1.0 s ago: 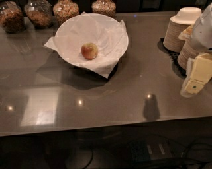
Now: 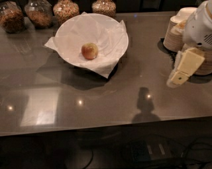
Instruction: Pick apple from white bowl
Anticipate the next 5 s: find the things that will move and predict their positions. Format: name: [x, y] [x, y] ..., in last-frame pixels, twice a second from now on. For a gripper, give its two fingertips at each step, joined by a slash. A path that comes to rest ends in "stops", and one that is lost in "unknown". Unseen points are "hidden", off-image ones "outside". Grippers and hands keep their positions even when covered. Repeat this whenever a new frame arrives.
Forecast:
robot gripper: [171, 85]/[172, 31] [150, 70]/[158, 21] [129, 59]/[140, 14] [107, 49]/[119, 8] [99, 45]/[111, 7] [98, 46]/[108, 13] [96, 45]/[100, 25] [93, 44]/[95, 34] [89, 52]/[93, 36] [87, 56]/[92, 35] [87, 57]/[91, 38]

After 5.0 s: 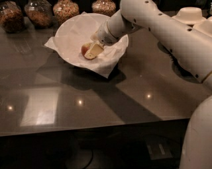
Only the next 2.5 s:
red and yellow apple: [90, 51] [90, 51] [90, 51] [89, 51] [88, 48] [86, 45]
robot gripper: [87, 57]/[91, 38] [87, 60]/[91, 40] [87, 60]/[90, 42] [87, 60]/[89, 44] [85, 57]/[88, 41] [84, 54]/[86, 38]

